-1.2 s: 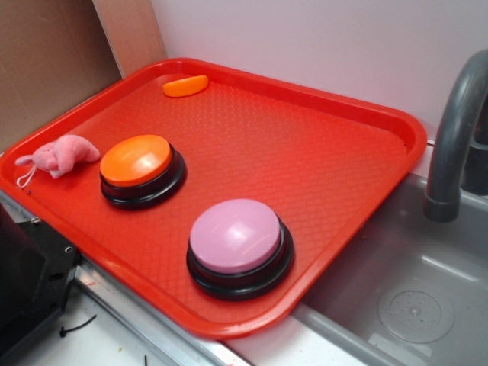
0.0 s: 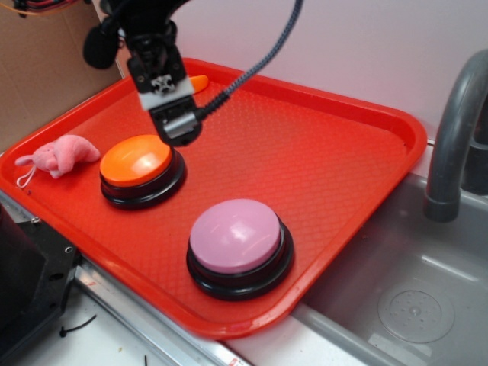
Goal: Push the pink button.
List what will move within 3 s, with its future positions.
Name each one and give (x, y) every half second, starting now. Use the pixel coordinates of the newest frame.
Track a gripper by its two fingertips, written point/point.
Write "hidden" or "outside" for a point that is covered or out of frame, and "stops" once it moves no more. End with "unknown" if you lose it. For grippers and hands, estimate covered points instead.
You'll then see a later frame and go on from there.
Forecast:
robot's right gripper: (170, 73)/(190, 126) (198, 122)/(217, 180) (225, 187)/(238, 247) (248, 197)/(261, 254) (227, 112)/(243, 161) (205, 83)/(224, 128) (178, 54)/(200, 99)

